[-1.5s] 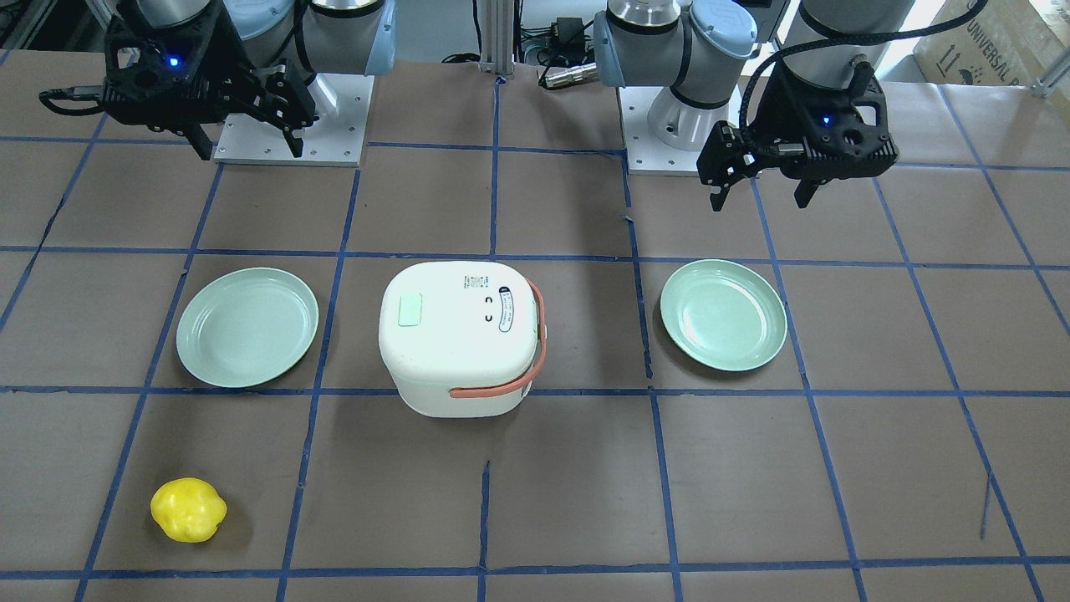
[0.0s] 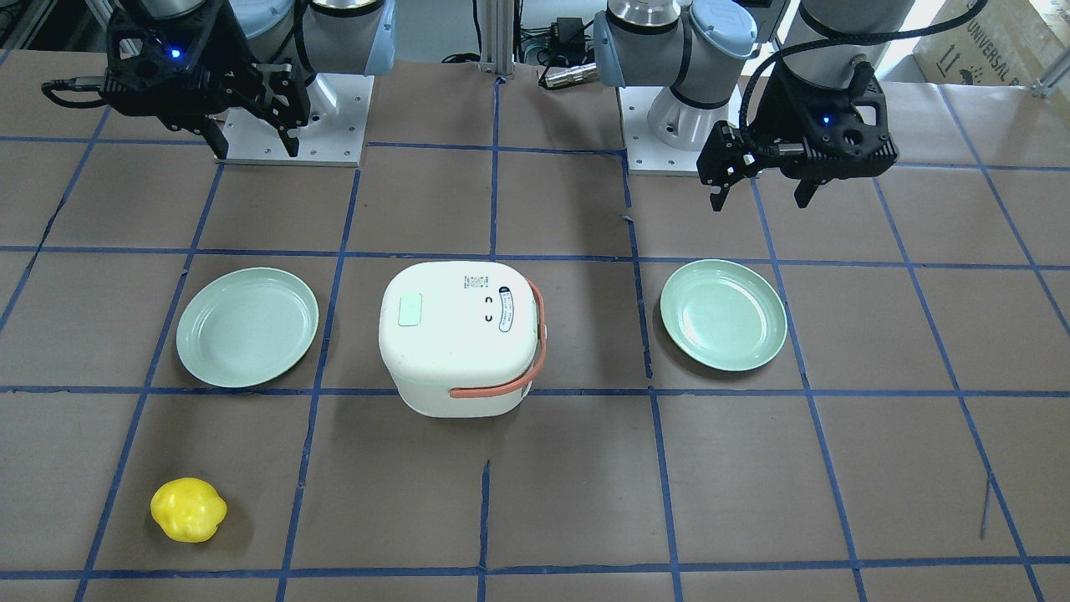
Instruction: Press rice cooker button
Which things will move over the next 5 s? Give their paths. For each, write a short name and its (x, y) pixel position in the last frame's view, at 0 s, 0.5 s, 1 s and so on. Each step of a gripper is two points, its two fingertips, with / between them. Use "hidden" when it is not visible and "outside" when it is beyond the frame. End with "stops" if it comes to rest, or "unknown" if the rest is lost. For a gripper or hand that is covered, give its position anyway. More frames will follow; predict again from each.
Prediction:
robot's right gripper: (293, 150)/(217, 153) (292, 161)/(281, 163) (329, 197)/(329, 197) (351, 246)/(350, 246) (381, 272)/(381, 272) (399, 302)/(398, 302) (412, 307)/(412, 307) (414, 311)/(414, 311) (414, 317)/(414, 317) stops

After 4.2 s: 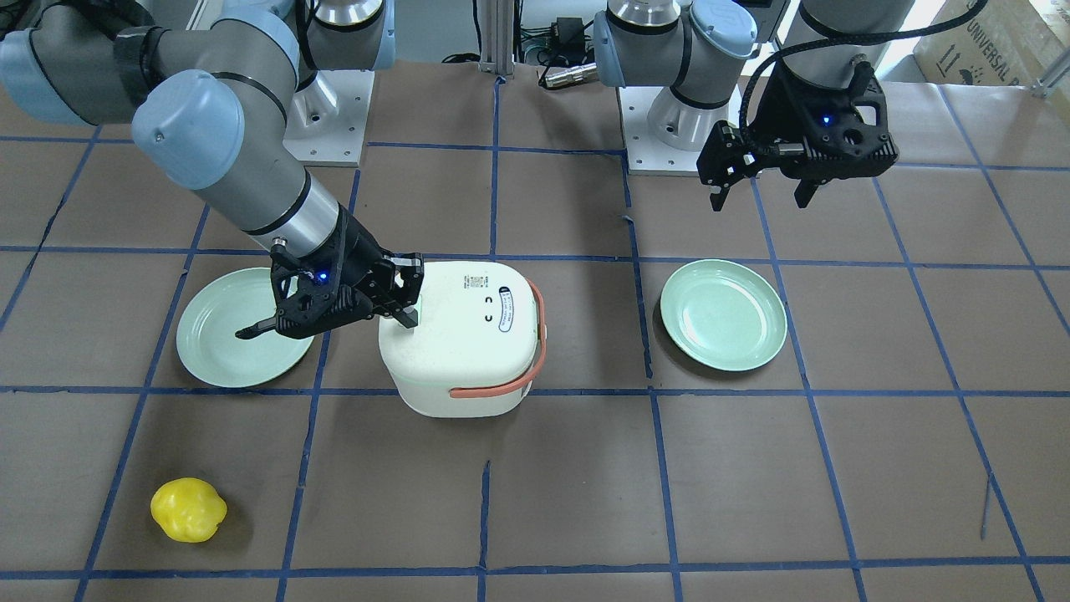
white rice cooker lid: (458, 314) (458, 314) (458, 314) (467, 307) (486, 292) (503, 281) (514, 279) (524, 278) stops
robot's right gripper: (413, 318)/(413, 318) (413, 322)/(413, 322) (414, 325)/(413, 325) (410, 307)/(409, 308) (406, 233)/(360, 248) (363, 197)/(284, 212) (309, 173)/(227, 181) (299, 167)/(216, 173) (297, 187)/(213, 193) (289, 214)/(201, 221) (290, 218)/(203, 225)

